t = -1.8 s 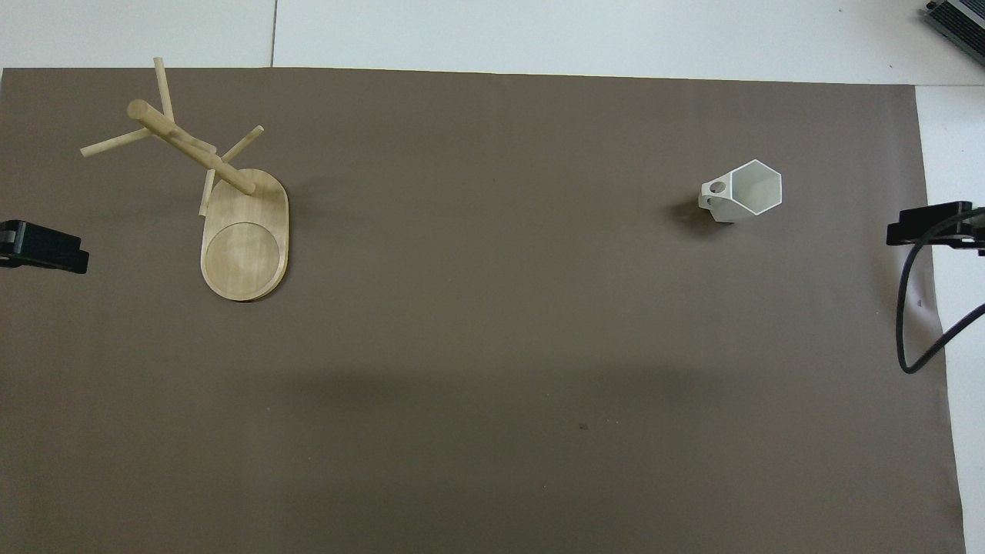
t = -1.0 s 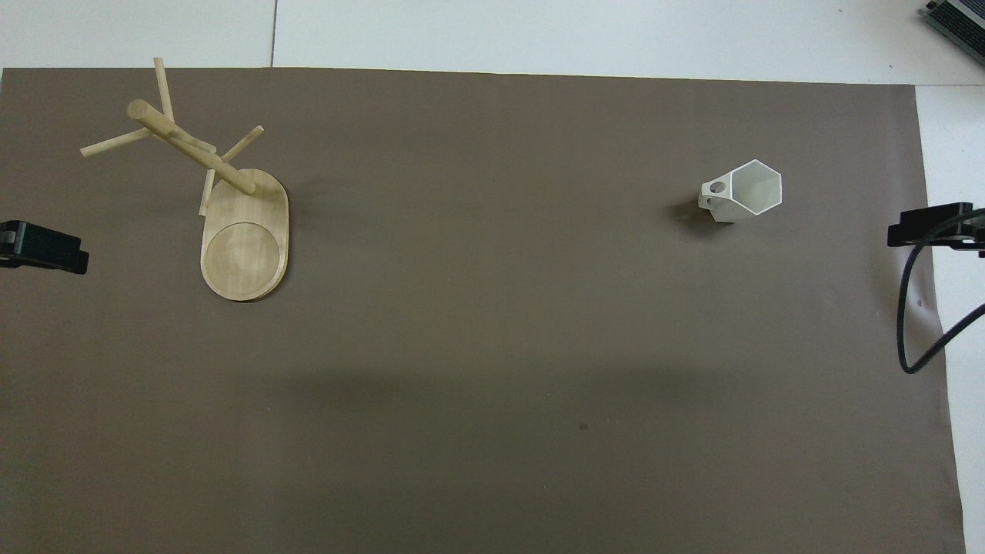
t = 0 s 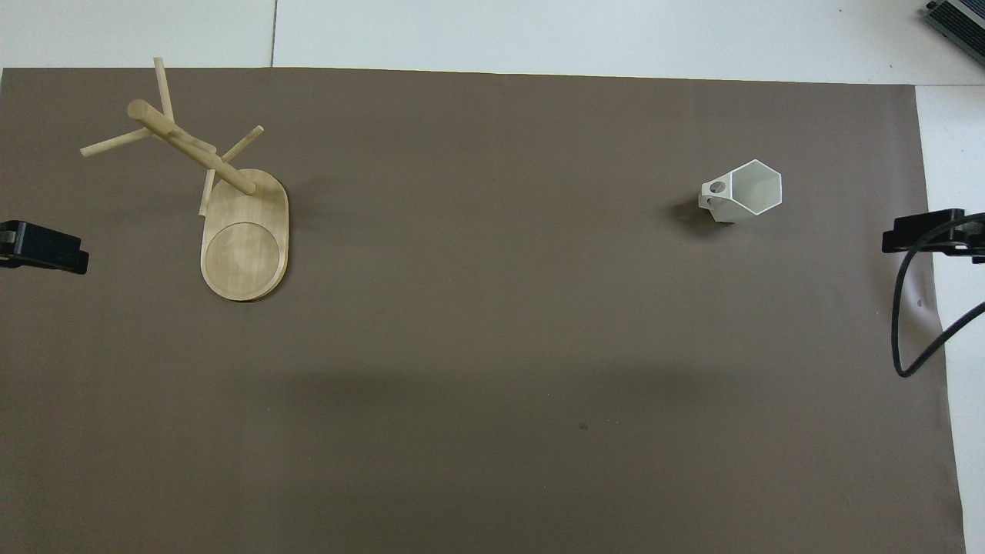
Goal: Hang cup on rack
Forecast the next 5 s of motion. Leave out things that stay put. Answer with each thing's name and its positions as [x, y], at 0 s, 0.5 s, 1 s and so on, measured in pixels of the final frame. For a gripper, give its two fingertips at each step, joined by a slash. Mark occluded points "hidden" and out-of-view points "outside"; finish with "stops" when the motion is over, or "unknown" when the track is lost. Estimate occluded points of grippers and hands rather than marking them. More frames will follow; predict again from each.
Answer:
robot's right gripper: [973, 252]/[889, 242] [971, 256]/[888, 245] [971, 249]/[887, 241] [934, 235]/[857, 229] [880, 214]/[812, 209] [841, 199]/[779, 194] [819, 186]/[760, 183] [804, 185]/[748, 182] [795, 185]/[740, 183] [785, 181]/[749, 180] [767, 179]/[764, 179]

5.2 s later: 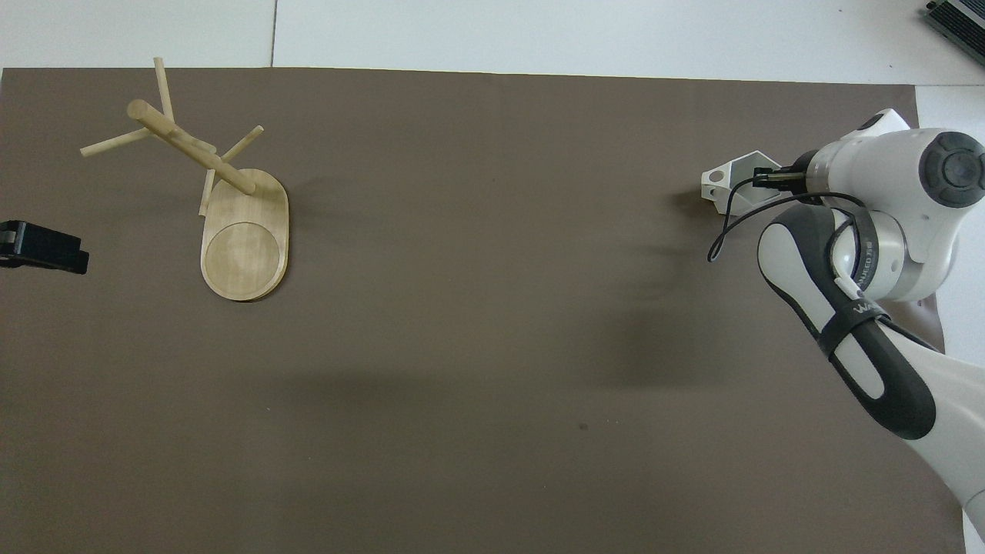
white hexagonal cup: [743, 183] [745, 191] [766, 199] [727, 195] [667, 185] [576, 179] [507, 199] [446, 199] [402, 206] [376, 210] [342, 215]
robot's left gripper: [75, 261]/outside [75, 261]/outside [75, 261]/outside [75, 261]/outside [76, 266]/outside [126, 236]/[47, 273] [174, 187]/[136, 266] [200, 130]/[208, 218] [234, 139]/[254, 208] [250, 169]/[267, 242] [246, 188]/[260, 264]
robot's right gripper: [767, 180]/[764, 180] [770, 188]/[766, 188] [802, 195]/[798, 194] [764, 189]/[760, 189] [705, 180]/[701, 180] [614, 172]/[611, 172] [542, 195]/[538, 195] [482, 195]/[478, 194] [431, 204]/[426, 203] [384, 210]/[380, 210] [368, 223]/[363, 223]

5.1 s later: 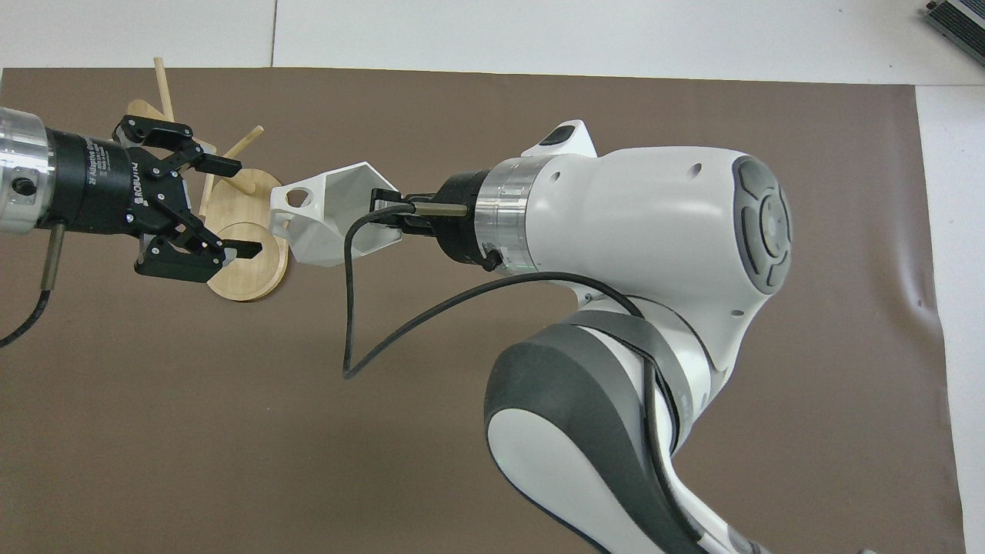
white hexagonal cup: [335, 215] [320, 228] [320, 228] [320, 228] [320, 228] [320, 228] [322, 228] [320, 229] [320, 229] [307, 219] [290, 208]
robot's left gripper: [253, 199]/[265, 275] [262, 234]/[263, 313] [268, 236]/[271, 314] [272, 224]/[278, 302] [278, 217]/[289, 294] [291, 216]/[302, 297] [298, 216]/[313, 295] [300, 219]/[314, 288] [302, 222]/[314, 280] [284, 215]/[298, 272] [267, 206]/[283, 262]
robot's right gripper: [367, 224]/[362, 223] [365, 225]/[360, 225] [365, 225]/[360, 225] [365, 225]/[360, 225] [365, 226]/[360, 225] [365, 226]/[360, 225] [366, 226]/[362, 226] [366, 228]/[361, 227] [365, 226]/[361, 226] [374, 227]/[350, 223] [406, 232]/[329, 219]

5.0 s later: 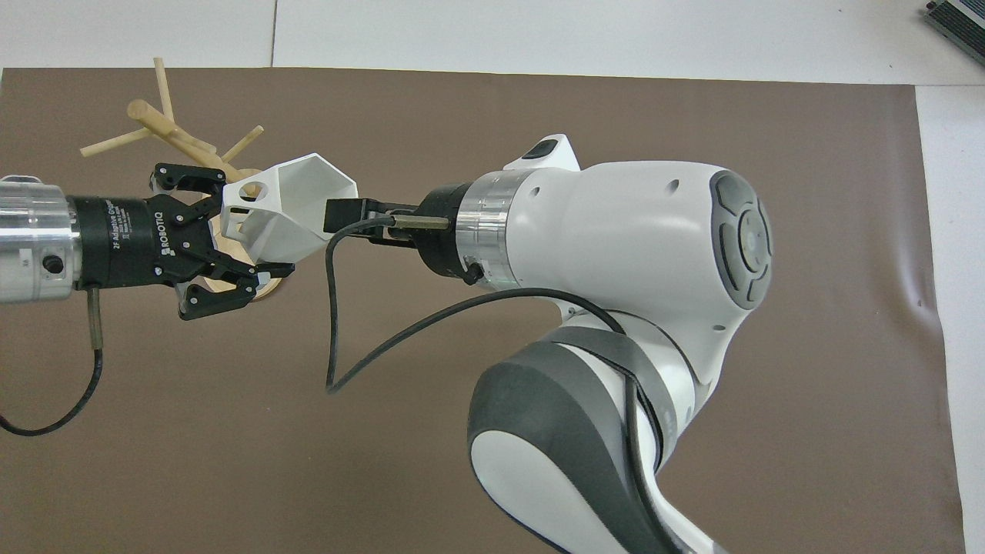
white hexagonal cup: [289, 208] [287, 194] [287, 178] [279, 177] [264, 186] [251, 194] [248, 192] [253, 186] [251, 172] [238, 162] [232, 158]
robot's left gripper: [266, 206]/[282, 262] [251, 192]/[274, 241] [242, 190]/[268, 232] [235, 191]/[264, 230] [217, 198]/[251, 232] [210, 214]/[247, 244] [213, 214]/[251, 238] [226, 210]/[263, 233] [214, 194]/[252, 214] [210, 191]/[249, 208] [204, 188]/[242, 203]
robot's right gripper: [406, 232]/[329, 219] [410, 226]/[334, 211] [456, 196]/[387, 175] [521, 165]/[456, 143] [617, 167]/[553, 157] [734, 166]/[667, 164] [819, 175]/[745, 173] [877, 184]/[801, 177] [909, 204]/[827, 195] [954, 227]/[867, 213] outside/[907, 216]

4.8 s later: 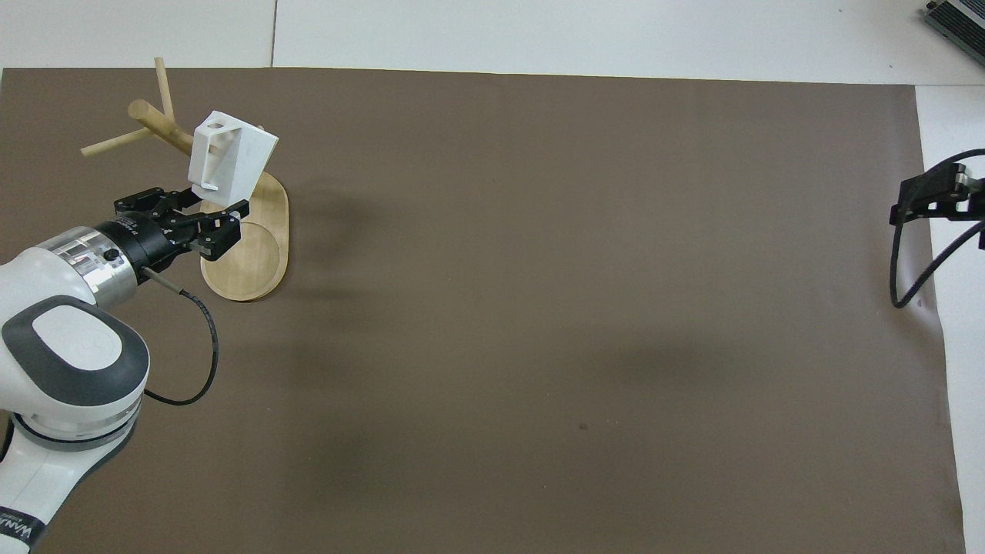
robot's left gripper: [205, 188]/[243, 203] [196, 189]/[233, 201] [193, 191]/[230, 201] [192, 191]/[230, 201] [178, 192]/[231, 207] [143, 212]/[190, 245] [152, 241]/[171, 308] [156, 248]/[126, 315] [158, 232]/[94, 274] [140, 235]/[59, 249] [108, 244]/[19, 246]
robot's right gripper: [978, 238]/[895, 216] outside/[905, 216] outside/[910, 218] outside/[912, 222] stops

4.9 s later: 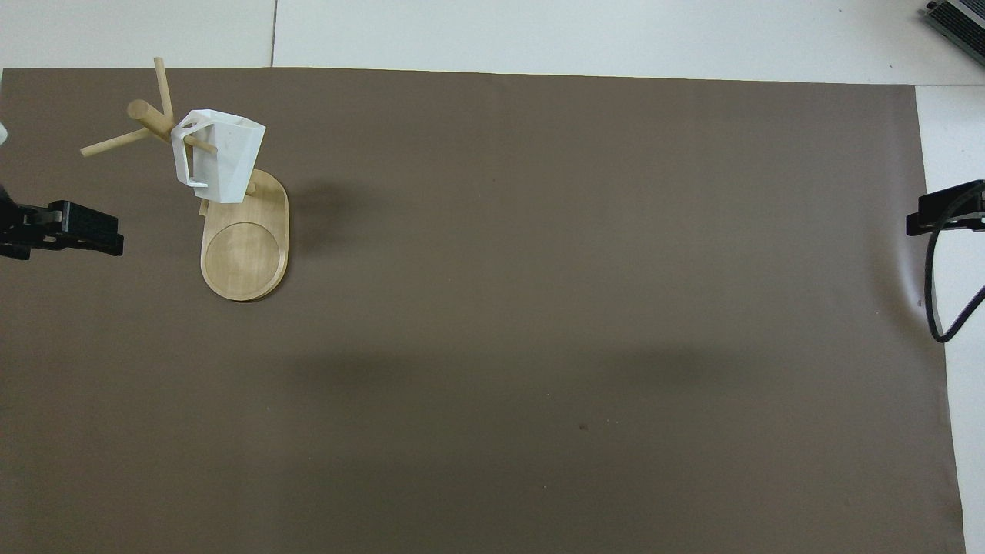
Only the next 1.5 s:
robot's left gripper: [109, 243]/[20, 246] [91, 264]/outside [82, 269]/outside [83, 276]/outside

